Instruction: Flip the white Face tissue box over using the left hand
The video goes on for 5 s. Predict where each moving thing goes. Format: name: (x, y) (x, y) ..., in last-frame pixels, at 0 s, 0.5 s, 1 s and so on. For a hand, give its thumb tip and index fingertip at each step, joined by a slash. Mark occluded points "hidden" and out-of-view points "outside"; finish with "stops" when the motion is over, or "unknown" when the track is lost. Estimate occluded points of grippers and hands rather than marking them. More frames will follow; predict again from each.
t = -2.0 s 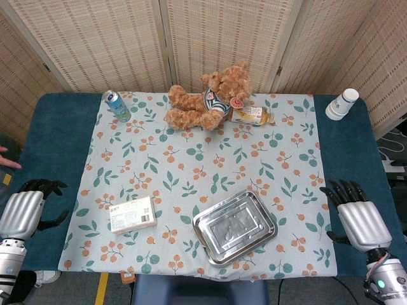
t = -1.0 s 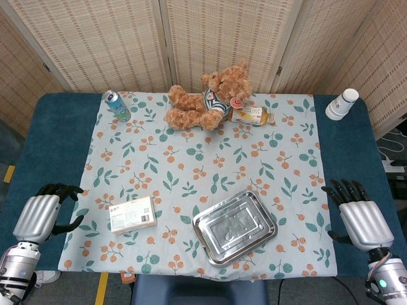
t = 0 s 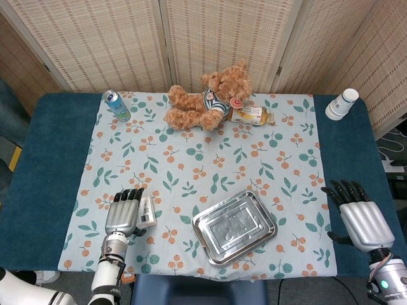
white Face tissue box: (133, 215) (133, 215) (133, 215) (132, 216) (141, 206) (151, 176) (150, 172) (152, 181) (150, 182) (146, 184) (146, 185)
left robot hand: (146, 231)/(144, 188) (150, 228)/(146, 188) (146, 229)/(141, 190) (145, 230)/(141, 195) (152, 218)/(148, 187) (160, 190)/(145, 161) (156, 184)/(137, 159) (158, 189)/(139, 168) (156, 189)/(137, 169) (152, 192)/(131, 171) (155, 197)/(132, 164)
right robot hand: (328, 233)/(321, 188) (329, 231)/(323, 186) (330, 230)/(325, 186) (331, 230)/(326, 185) (332, 229)/(327, 185) (332, 230)/(327, 186) (333, 230)/(329, 187) (336, 229)/(333, 186) (335, 229)/(331, 186) (333, 230)/(331, 187) (331, 230)/(328, 187)

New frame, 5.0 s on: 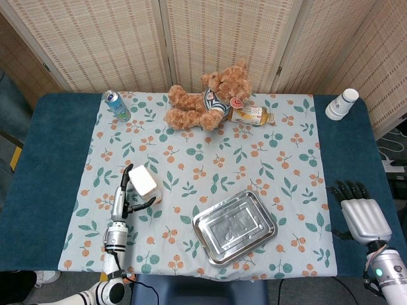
left robot hand: (155, 197)/(132, 164) (149, 193)/(124, 158) (145, 188)/(118, 147) (139, 181)/(120, 135) (143, 195)/(141, 148) (152, 205)/(154, 159) (150, 201)/(146, 156) (149, 197)/(143, 154) (149, 197)/(143, 155) stops
right robot hand: (331, 230)/(328, 187) (326, 230)/(320, 188) (324, 230)/(317, 188) (326, 230)/(320, 187) (330, 229)/(325, 186) (331, 229)/(328, 185) (331, 229)/(328, 184) stops

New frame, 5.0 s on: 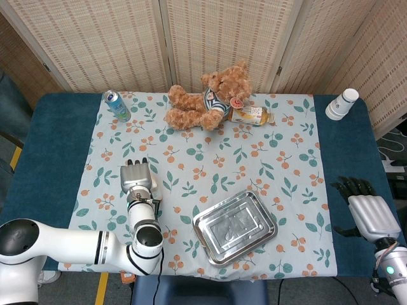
white Face tissue box: (146, 185) (146, 185) (145, 185) (149, 181) (167, 163) (176, 144) (163, 161) (159, 176) (160, 184) (158, 187) (157, 187)
left robot hand: (151, 198)/(145, 158) (151, 197)/(144, 156) (151, 195)/(143, 158) (154, 190)/(147, 159) (167, 177)/(158, 144) (170, 163)/(158, 132) (157, 178)/(145, 149) (154, 191)/(141, 164) (155, 198)/(143, 172) (155, 201)/(139, 170) (145, 191)/(124, 153)

